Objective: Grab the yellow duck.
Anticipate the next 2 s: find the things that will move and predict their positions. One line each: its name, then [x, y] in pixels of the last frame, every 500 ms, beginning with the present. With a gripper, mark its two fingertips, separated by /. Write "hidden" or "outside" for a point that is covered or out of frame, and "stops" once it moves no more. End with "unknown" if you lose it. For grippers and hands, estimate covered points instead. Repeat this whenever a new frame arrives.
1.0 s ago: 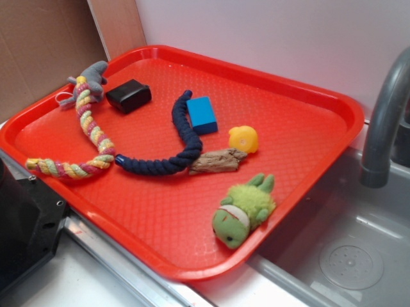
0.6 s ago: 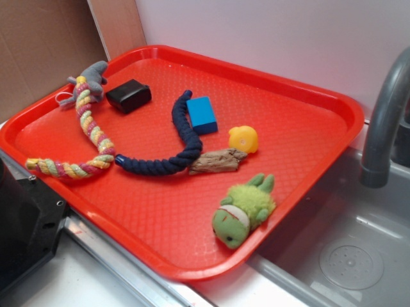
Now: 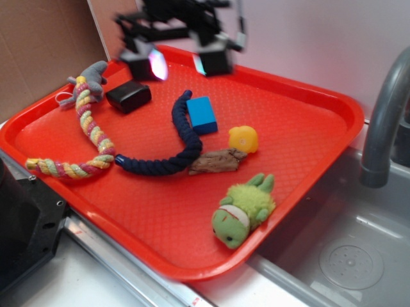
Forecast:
yellow rubber duck: [243, 139] [243, 139] [236, 143] [173, 101] [81, 26]
piece of wood: [217, 161] [217, 161] [216, 164] [211, 171] [205, 178]
robot's right gripper: [159, 77]/[214, 72] [232, 121]/[278, 123] [239, 143]/[275, 157] [209, 134]/[236, 150] [86, 28]/[114, 33]

